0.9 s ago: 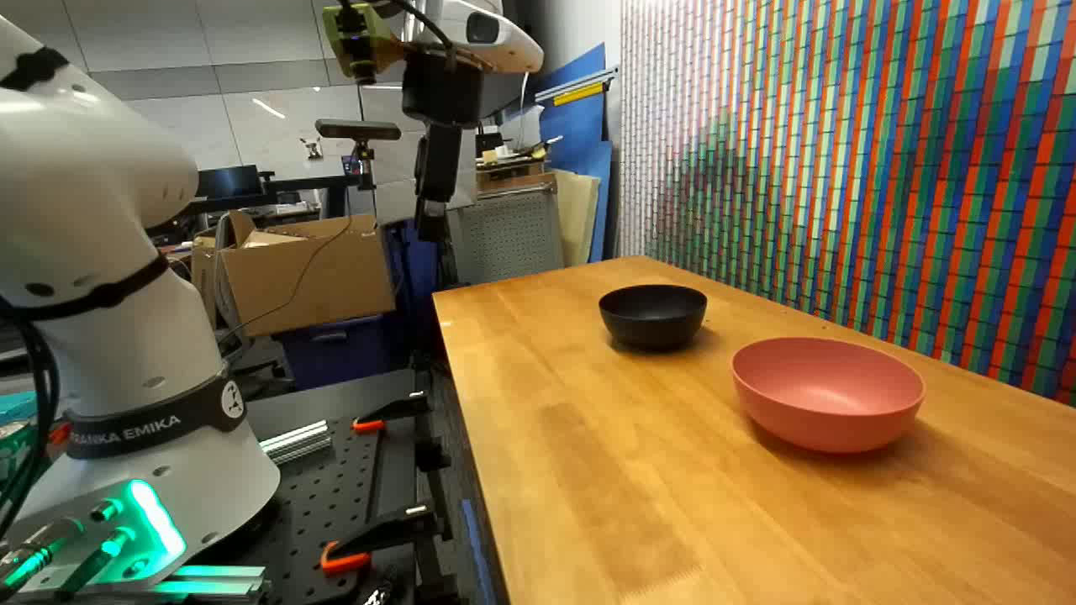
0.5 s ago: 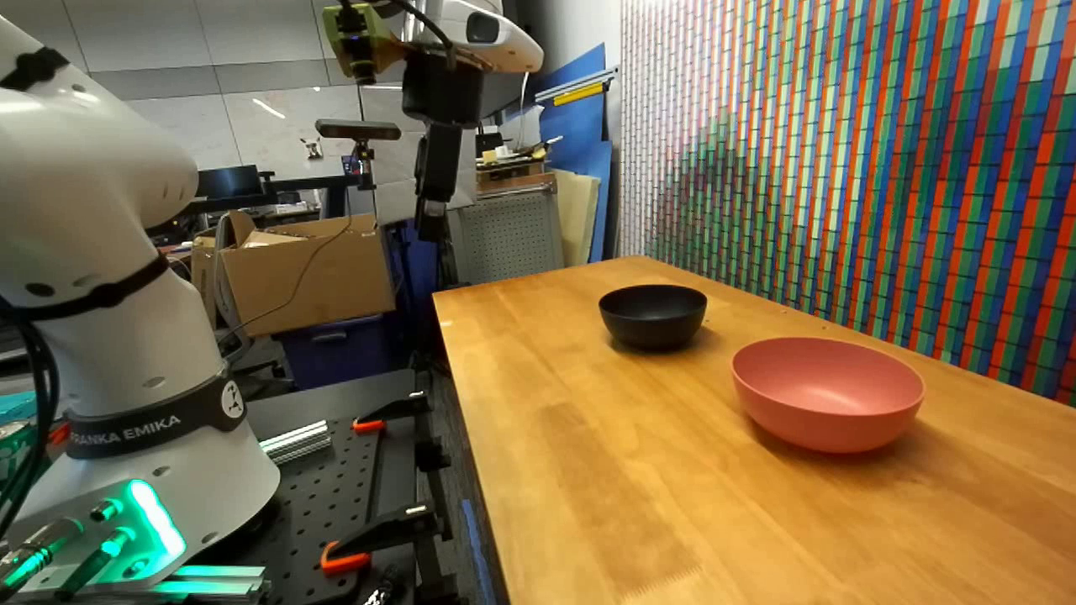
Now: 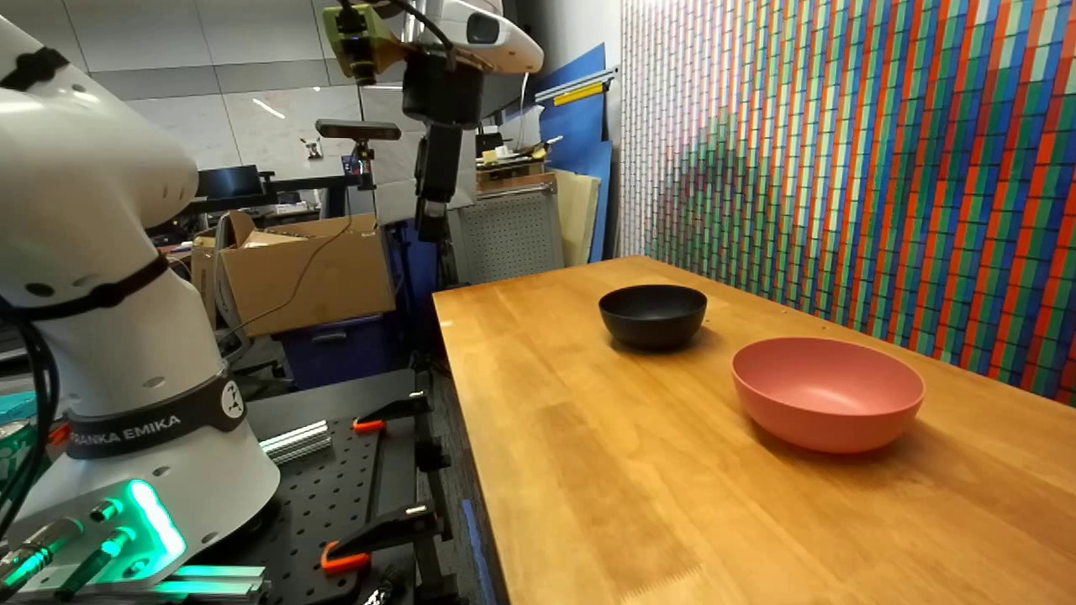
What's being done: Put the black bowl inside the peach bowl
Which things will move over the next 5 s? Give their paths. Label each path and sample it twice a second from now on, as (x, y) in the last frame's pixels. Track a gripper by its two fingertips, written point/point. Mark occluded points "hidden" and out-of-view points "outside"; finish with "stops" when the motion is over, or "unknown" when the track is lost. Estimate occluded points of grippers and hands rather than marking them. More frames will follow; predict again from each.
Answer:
black bowl: (652, 318) (652, 318) (652, 318) (652, 318) (652, 318) (656, 311) (659, 304) (694, 293) (749, 281) (795, 274) (803, 293)
gripper: (430, 241)/(424, 233) (516, 247)/(499, 238) (596, 272)/(574, 263) (666, 299)/(644, 288) (674, 343)/(657, 329) (679, 342)/(673, 337) (685, 307)/(684, 306) (690, 308)/(688, 307) (755, 272)/(753, 272) (853, 269)/(849, 269) (872, 296)/(870, 295)

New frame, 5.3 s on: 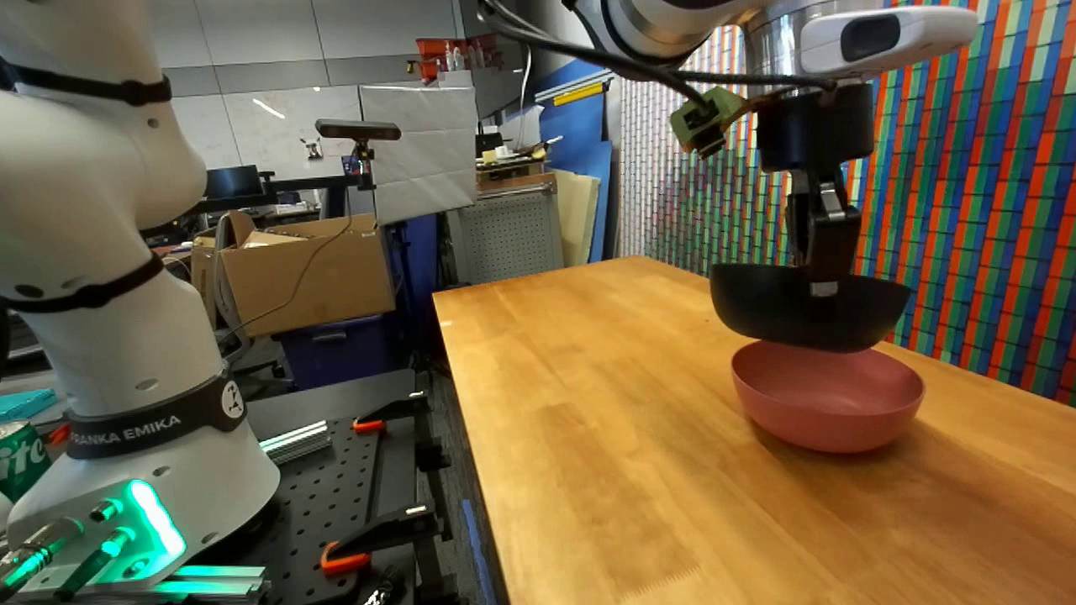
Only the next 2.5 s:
black bowl: (809, 306) (817, 318) (823, 352) (829, 385) stops
gripper: (823, 324)/(822, 323) (834, 338)/(832, 336) (826, 357)/(817, 341) (823, 355)/(805, 320) (742, 311)/(726, 286) (720, 269)/(691, 255)

